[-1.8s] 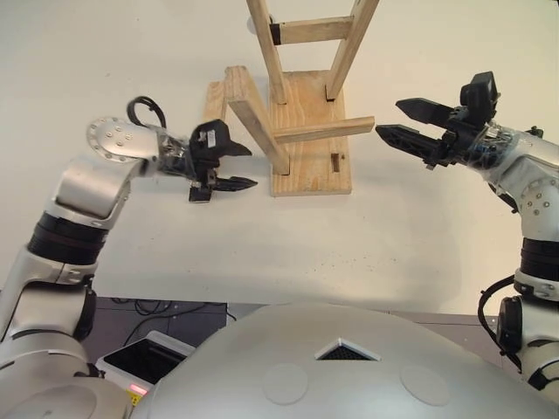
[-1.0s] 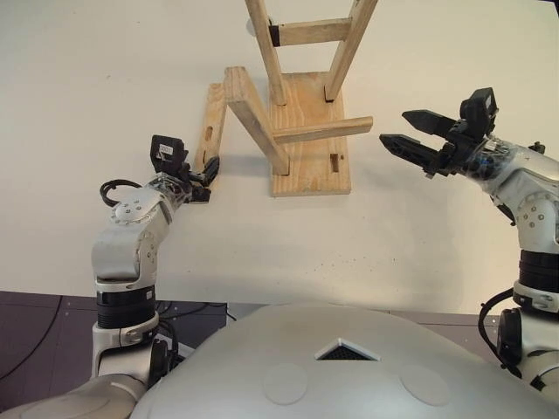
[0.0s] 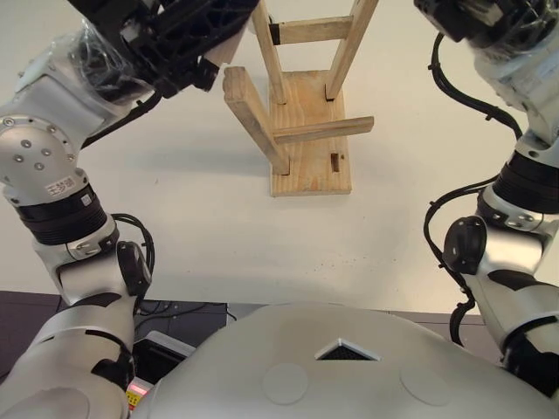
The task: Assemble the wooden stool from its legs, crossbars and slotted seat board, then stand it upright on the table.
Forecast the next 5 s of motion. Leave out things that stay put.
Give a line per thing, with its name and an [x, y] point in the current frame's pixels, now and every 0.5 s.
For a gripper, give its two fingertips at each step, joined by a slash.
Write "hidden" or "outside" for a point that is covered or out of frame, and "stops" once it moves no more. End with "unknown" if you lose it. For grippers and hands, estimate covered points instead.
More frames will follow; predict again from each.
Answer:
wooden leg with slots: [249, 17] [266, 22] [302, 8] [411, 74] [405, 95] [401, 107] [387, 102] [376, 99] [372, 97] [367, 96] [371, 99]
wooden stool frame: [303, 106] [303, 106] [303, 106] [302, 106] [299, 105] [298, 103] [298, 102] [292, 99] [291, 96] [291, 93] [297, 93]
left gripper: [262, 0]/[242, 0] [288, 2]/[268, 0] [251, 44]/[243, 17] [223, 18]/[210, 0] [231, 13]/[216, 0] [239, 21]/[223, 6] [255, 41]/[235, 19] [275, 64]/[257, 38] [294, 95]/[282, 72] [312, 125]/[307, 106] [317, 126]/[313, 106]
right gripper: outside outside outside [392, 81]/[401, 66] [386, 108]/[396, 91] [381, 129]/[392, 111] [366, 132]/[372, 107] [357, 129]/[359, 97] [352, 127]/[361, 95] [348, 125]/[363, 93] [349, 126]/[367, 98]

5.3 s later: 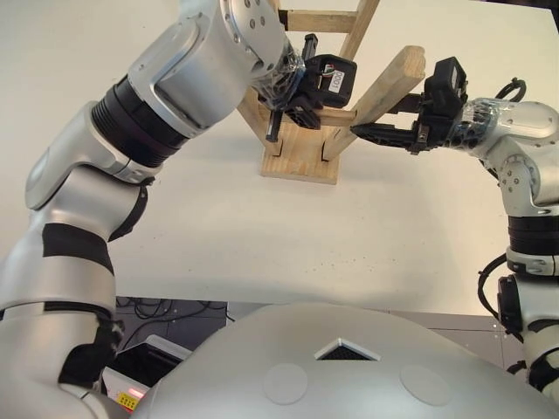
wooden leg with slots: [374, 103] [353, 95] [375, 89] [397, 83] [418, 77] [421, 54] [422, 50] [414, 53] [407, 55] [402, 56] [375, 87]
wooden stool frame: [301, 94] [287, 90] [299, 93] [310, 96] [321, 100] [334, 89] [344, 92] [346, 101] [346, 106] [340, 106] [327, 118]
left gripper: [320, 128]/[318, 109] [315, 128]/[314, 106] [309, 133]/[305, 109] [303, 138]/[295, 113] [297, 143]/[286, 116] [257, 127]/[239, 100] [278, 136]/[262, 102] [282, 157]/[267, 124] [281, 163]/[268, 137] [281, 150]/[271, 132] [266, 135]/[258, 127]
right gripper: [349, 128]/[368, 104] [333, 125]/[351, 94] [333, 139]/[351, 106] [334, 153]/[351, 119] [335, 167]/[351, 131] [364, 163]/[383, 129] [365, 169]/[389, 135] [373, 175]/[394, 147] [379, 172]/[395, 153] [379, 160]/[392, 149] [375, 137]/[384, 135]

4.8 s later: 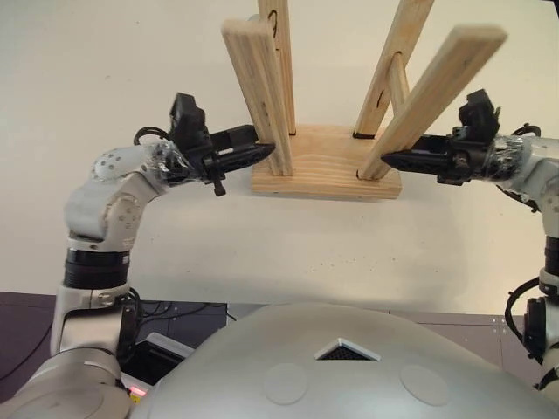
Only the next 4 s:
wooden leg with slots: [394, 58] [347, 132] [346, 132] [346, 132] [345, 132] hidden hidden [318, 12] [317, 12]
wooden stool frame: [334, 109] [316, 131] [315, 131] [314, 131] [313, 131] [330, 78] [308, 33] [279, 9] [279, 9]
left gripper: [275, 146]/[266, 129] [252, 118]/[246, 124] [253, 149]/[246, 147] [254, 181]/[245, 169] [255, 212]/[245, 192] [228, 120]/[220, 121] outside outside [114, 0]/[93, 0]
right gripper: [381, 157]/[392, 145] [367, 107]/[372, 120] [369, 137]/[377, 140] [372, 167]/[381, 159] [375, 197]/[386, 178] [441, 129]/[442, 133] outside outside [407, 0]/[403, 24]

